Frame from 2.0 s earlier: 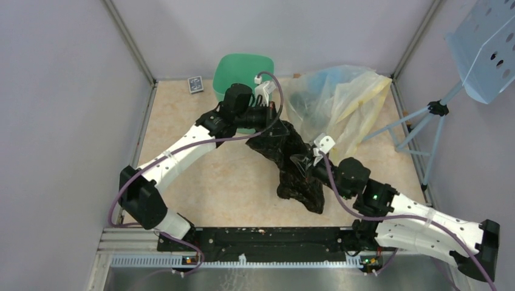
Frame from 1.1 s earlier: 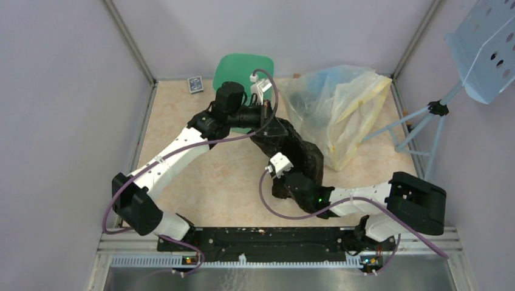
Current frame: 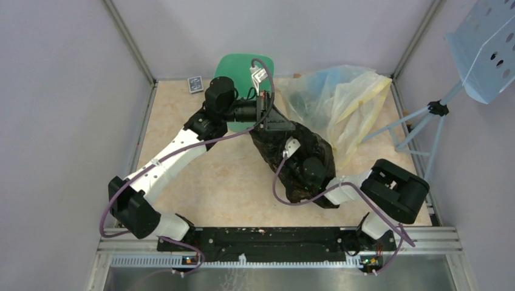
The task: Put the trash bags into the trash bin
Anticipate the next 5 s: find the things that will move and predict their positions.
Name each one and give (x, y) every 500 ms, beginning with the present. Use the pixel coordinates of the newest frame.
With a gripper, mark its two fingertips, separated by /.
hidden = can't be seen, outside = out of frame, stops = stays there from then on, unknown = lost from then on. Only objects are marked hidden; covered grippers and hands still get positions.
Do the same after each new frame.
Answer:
black trash bag: (299, 160) (290, 146) (290, 150) (290, 153) (284, 152) (300, 148) (302, 146) (296, 144) (301, 142) (304, 136) (300, 144)
robot's left gripper: (295, 127)/(295, 127) (290, 125)/(290, 125) (281, 142)/(281, 142) (285, 143)/(285, 143) (279, 132)/(279, 132) (276, 137)/(276, 137) (272, 131)/(272, 131) (265, 89)/(265, 89) (264, 94)/(264, 94) (260, 92)/(260, 92) (255, 89)/(255, 89)
robot's right gripper: (264, 149)/(264, 149) (265, 144)/(265, 144) (264, 143)/(264, 143) (253, 147)/(253, 147) (263, 151)/(263, 151) (284, 137)/(284, 137) (287, 134)/(294, 133) (289, 159)/(295, 156) (286, 147)/(297, 138) (290, 132)/(303, 120) (300, 156)/(313, 145)

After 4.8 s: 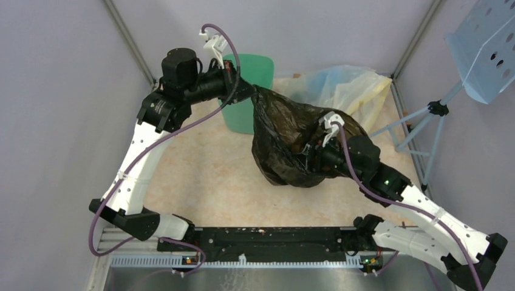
black trash bag: (300, 140) (299, 148) (303, 155) (302, 157) (294, 154) (290, 157) (291, 156) (298, 148) (313, 147) (326, 133) (332, 95)
green trash bin: (244, 92) (244, 92) (244, 92) (244, 92) (244, 92) (244, 92) (244, 92) (244, 92) (244, 92) (246, 94) (253, 113)
robot's left gripper: (257, 90)/(257, 90) (255, 89)/(255, 89) (260, 93)/(260, 93) (266, 92)/(266, 92) (268, 89)/(268, 89) (269, 92)/(269, 92) (256, 88)/(269, 90) (210, 70)/(233, 67) (209, 81)/(224, 79) (218, 83)/(218, 83) (227, 96)/(227, 96)
robot's right gripper: (289, 154)/(302, 144) (308, 145)/(322, 131) (287, 121)/(307, 105) (273, 139)/(288, 123) (280, 141)/(295, 124) (264, 142)/(281, 127) (274, 124)/(275, 124) (294, 117)/(294, 117) (308, 115)/(308, 114) (320, 104)/(321, 104) (338, 47)/(338, 46)

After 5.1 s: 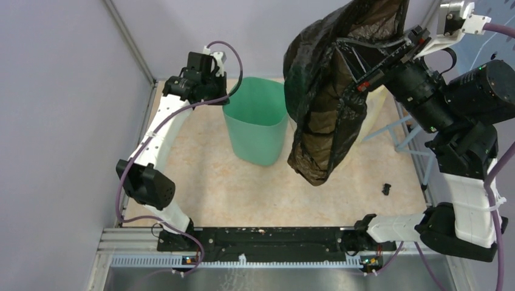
black trash bag: (332, 82) (296, 87) (284, 90) (272, 92) (270, 92) (270, 97) (269, 100) (257, 104) (255, 116) (256, 122) (256, 124)
green trash bin: (256, 120) (257, 137) stops
robot's left gripper: (229, 101)/(229, 101) (226, 112)/(237, 112) (216, 112)/(235, 115) (233, 136)/(241, 149) (235, 132)/(241, 146) (258, 132)/(266, 145) (262, 137)/(262, 137) (228, 117)/(228, 117) (231, 111)/(231, 111) (234, 110)/(234, 110) (237, 116)/(237, 116)
robot's right gripper: (333, 37)/(333, 37) (276, 47)/(277, 46) (265, 53)/(266, 53) (254, 50)/(255, 50) (248, 51)/(249, 51) (250, 53)/(250, 53) (253, 52)/(253, 52) (255, 58)/(255, 58) (257, 87)/(257, 87) (255, 100)/(267, 95) (260, 103)/(281, 93)

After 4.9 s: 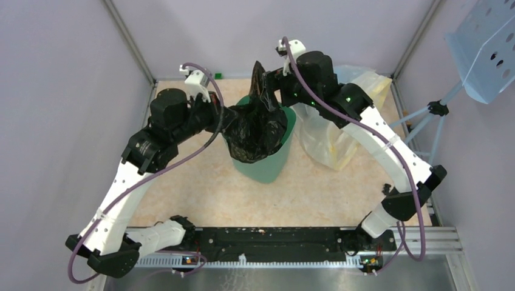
black trash bag: (256, 123) (257, 129) (256, 131) (258, 134) (259, 141) (261, 133) stops
robot's left gripper: (237, 113)/(237, 113) (240, 122)/(240, 122) (236, 122)/(236, 122) (224, 138)/(224, 138) (212, 158)/(212, 158) (211, 145)/(213, 144) (214, 147)/(219, 146) (203, 148)/(223, 145) (210, 130)/(230, 136) (228, 110)/(243, 121) (240, 114)/(246, 120)
robot's right gripper: (261, 98)/(282, 88) (260, 118)/(280, 108) (271, 122)/(277, 119) (298, 140)/(298, 140) (303, 146)/(303, 146) (305, 126)/(308, 125) (301, 124)/(305, 123) (302, 119)/(313, 114) (293, 113)/(302, 108) (294, 109)/(299, 106) (294, 109)/(296, 108)

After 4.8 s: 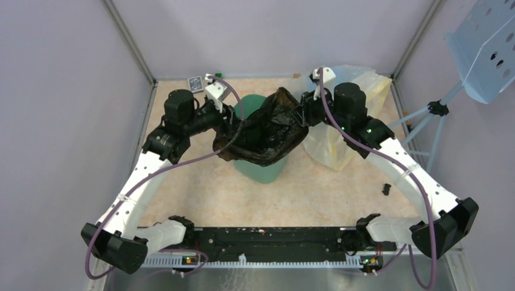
robot's left gripper: (236, 111)/(247, 121) (241, 114)/(247, 120) (248, 117)/(248, 117) (233, 99)/(233, 99) (225, 97)/(225, 97) (232, 107)/(232, 107) (230, 123)/(230, 123) (205, 112)/(214, 110) (200, 139)/(215, 133) (211, 158)/(220, 149) (219, 162)/(225, 154)
robot's right gripper: (292, 110)/(299, 106) (295, 107)/(295, 107) (295, 107)/(295, 107) (297, 99)/(297, 99) (296, 100)/(297, 100) (289, 109)/(289, 109) (294, 125)/(295, 125) (309, 117)/(320, 117) (298, 151)/(308, 153) (289, 147)/(295, 151) (286, 147)/(291, 151)

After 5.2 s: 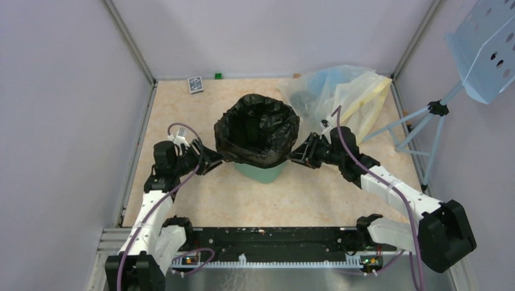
robot's left gripper: (222, 161)/(226, 155) (214, 166)/(221, 158) (210, 146)/(218, 139) (216, 143)/(220, 139) (213, 161)/(222, 152) (200, 150)/(213, 142) (206, 123)/(218, 117) (213, 124)/(225, 119) (218, 131)/(229, 126) (220, 132)/(232, 127) (212, 116)/(227, 113)
robot's right gripper: (287, 156)/(291, 159) (292, 157)/(298, 159) (296, 142)/(302, 144) (293, 146)/(297, 147) (296, 147)/(303, 149) (311, 136)/(314, 135) (263, 125)/(263, 125) (261, 145)/(262, 145) (264, 156)/(264, 156) (263, 165)/(263, 165) (262, 170)/(262, 170)

